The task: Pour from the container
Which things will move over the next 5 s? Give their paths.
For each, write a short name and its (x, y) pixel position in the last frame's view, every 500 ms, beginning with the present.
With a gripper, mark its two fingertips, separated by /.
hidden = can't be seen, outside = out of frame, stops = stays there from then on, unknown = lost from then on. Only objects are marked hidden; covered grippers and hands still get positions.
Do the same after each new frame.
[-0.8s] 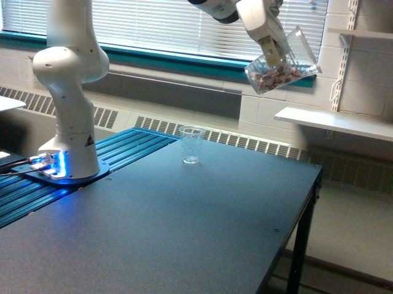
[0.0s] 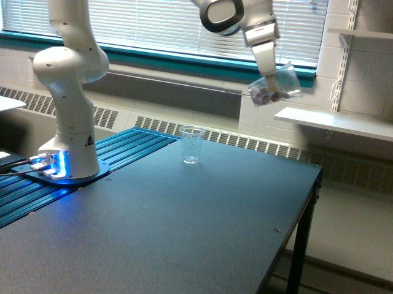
clear plastic container: (275, 85) (249, 85) (223, 85) (204, 84) (188, 90) (174, 98) (169, 103) (170, 104) (172, 106) (174, 108) (176, 108)
small wrapped candies: (270, 97) (245, 95) (219, 94) (200, 92) (184, 96) (169, 104) (165, 108) (168, 112) (174, 117) (180, 122) (188, 136)
gripper: (273, 91)/(273, 91) (233, 89)/(233, 89) (213, 93)/(213, 93) (203, 87)/(203, 86) (188, 91)/(188, 91) (172, 101)/(172, 100) (168, 104)/(168, 104) (167, 107)/(167, 107) (172, 108)/(172, 107) stops

